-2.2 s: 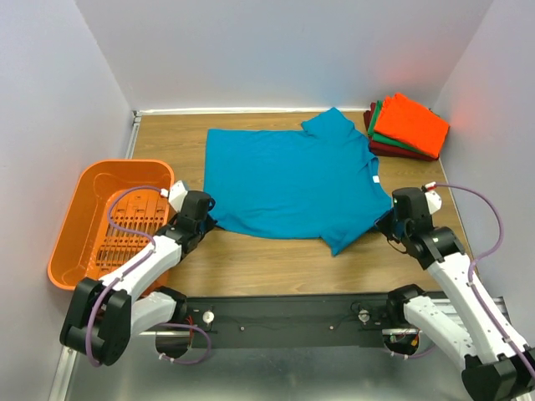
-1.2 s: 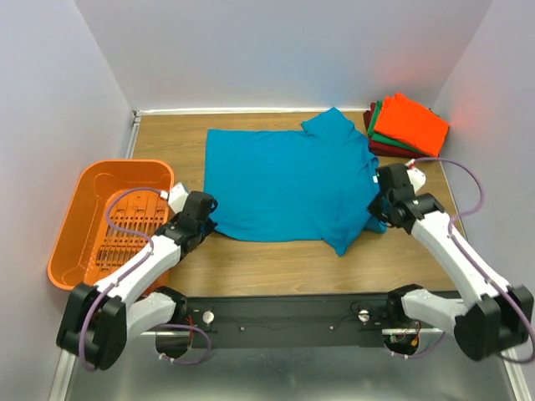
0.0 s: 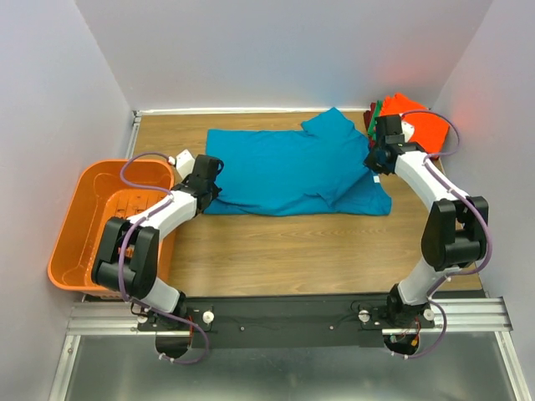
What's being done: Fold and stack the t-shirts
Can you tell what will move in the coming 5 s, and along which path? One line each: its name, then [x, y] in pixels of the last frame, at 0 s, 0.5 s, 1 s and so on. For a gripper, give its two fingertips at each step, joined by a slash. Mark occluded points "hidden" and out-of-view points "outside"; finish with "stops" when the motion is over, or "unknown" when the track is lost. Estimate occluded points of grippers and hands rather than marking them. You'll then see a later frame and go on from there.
robot's left gripper: [209, 191]/[209, 191] [207, 186]/[207, 186] [207, 182]/[207, 182] [210, 183]/[210, 183] [203, 185]/[214, 177] [204, 184]/[224, 172] [219, 188]/[240, 179] stops
robot's right gripper: [371, 167]/[371, 167] [375, 162]/[375, 162] [377, 164]/[377, 164] [375, 163]/[375, 163] [374, 159]/[374, 159] [362, 153]/[374, 162] [345, 173]/[353, 177] [340, 181]/[348, 184] [346, 183]/[346, 183] [346, 173]/[346, 173] [343, 163]/[343, 163]

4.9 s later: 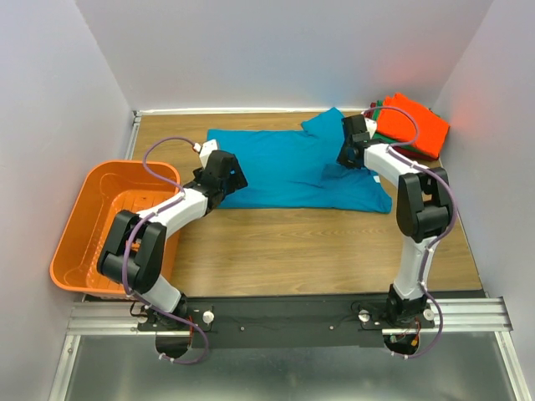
robot's right gripper: [344, 163]/[344, 163] [341, 160]/[341, 160] [333, 166]/[333, 166] [332, 165]/[344, 168] [360, 152]/[372, 159] [356, 170]/[357, 170] [353, 175]/[355, 176] [355, 165]/[359, 167] [350, 156]/[359, 161] [348, 161]/[355, 165] [349, 166]/[349, 166]

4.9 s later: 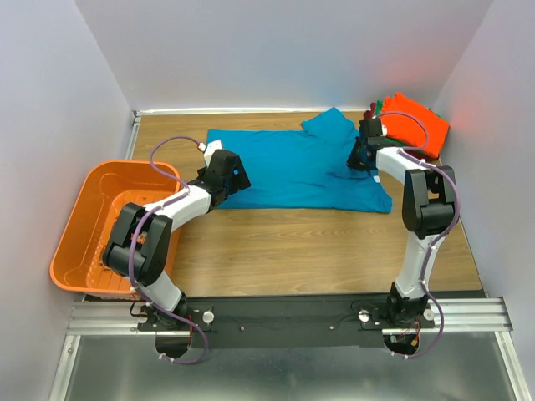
teal t-shirt: [297, 166] [297, 166] [297, 166] [297, 166] [297, 166] [297, 166] [297, 166] [296, 166] [295, 167] [296, 173] [299, 188]
robot's left gripper: [223, 188]/[245, 180] [223, 188]/[245, 180] [223, 188]/[245, 180] [223, 188]/[245, 180] [217, 193]/[238, 183] [204, 211]/[222, 199] [203, 208]/[212, 201] [208, 203]/[208, 203] [208, 198]/[208, 198] [206, 198]/[206, 198] [200, 213]/[200, 213]
robot's right gripper: [349, 166]/[350, 166] [350, 167]/[350, 167] [349, 154]/[349, 154] [337, 149]/[349, 154] [341, 152]/[359, 161] [349, 194]/[365, 204] [364, 193]/[379, 205] [376, 202]/[389, 216] [383, 202]/[383, 202] [385, 204]/[385, 204] [395, 221]/[395, 221]

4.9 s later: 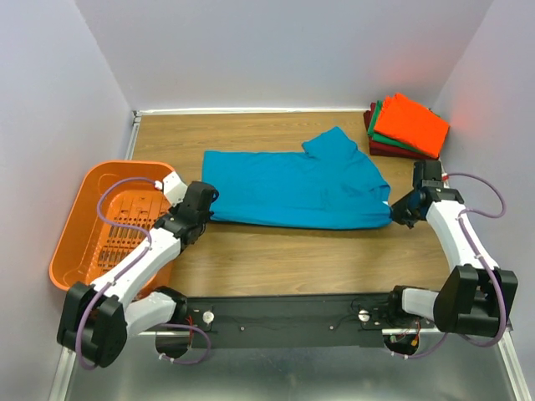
teal t-shirt: [298, 185] [303, 198] [303, 204] stops
robot's left gripper: [200, 211]/[200, 211] [204, 227]/[204, 227] [205, 207]/[218, 198] [223, 159]/[236, 152] [256, 171]/[267, 169] [263, 175]/[273, 176] [263, 181]/[274, 183] stops
robot's right gripper: [393, 218]/[393, 218] [396, 227]/[404, 237] [377, 203]/[393, 223] [369, 179]/[380, 189] [348, 185]/[360, 190] [357, 190]/[364, 192] [360, 192]/[364, 194] stops

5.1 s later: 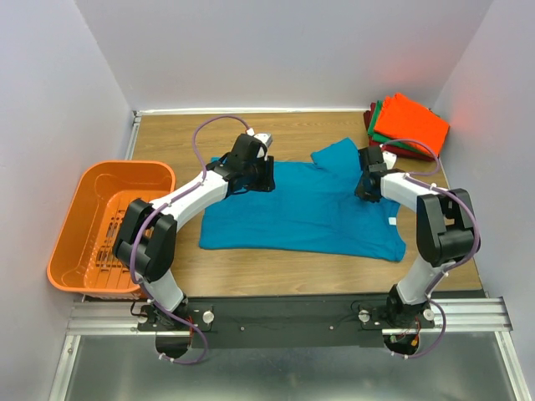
robot's left gripper: [265, 185]/[275, 187] [265, 186]/[275, 187] [266, 186]/[275, 188] [266, 187]/[275, 188] [266, 188]/[275, 189] [267, 189]/[276, 191] [267, 190]/[276, 192] [264, 184]/[274, 185] [220, 150]/[230, 146] [205, 159]/[214, 156] [207, 155]/[216, 153]
robot's right gripper: [362, 196]/[365, 197] [365, 195]/[365, 195] [365, 191]/[370, 193] [361, 194]/[368, 197] [363, 195]/[365, 195] [365, 191]/[365, 191] [370, 195]/[370, 195] [363, 181]/[375, 186] [340, 140]/[352, 144] stops

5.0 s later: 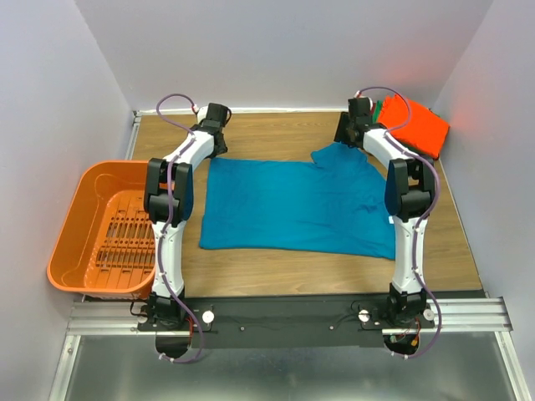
teal t-shirt: [304, 205] [304, 205] [304, 204] [304, 203] [305, 198] [306, 189] [306, 189] [304, 196] [303, 201] stops
robot's left gripper: [208, 155]/[216, 153] [212, 158]/[216, 157] [214, 157]/[214, 157] [216, 156]/[216, 156] [216, 150]/[216, 150] [215, 135]/[215, 135] [210, 146]/[210, 146] [212, 156]/[212, 156] [212, 159]/[212, 159] [212, 172]/[212, 172] [211, 179]/[211, 179]
robot's right gripper: [338, 139]/[349, 141] [343, 138]/[354, 140] [340, 139]/[351, 141] [346, 142]/[346, 142] [354, 126]/[354, 126] [362, 116]/[362, 116] [373, 132]/[373, 132] [379, 158]/[379, 158] [381, 176]/[381, 176] [384, 183]/[384, 183] [387, 197]/[387, 197]

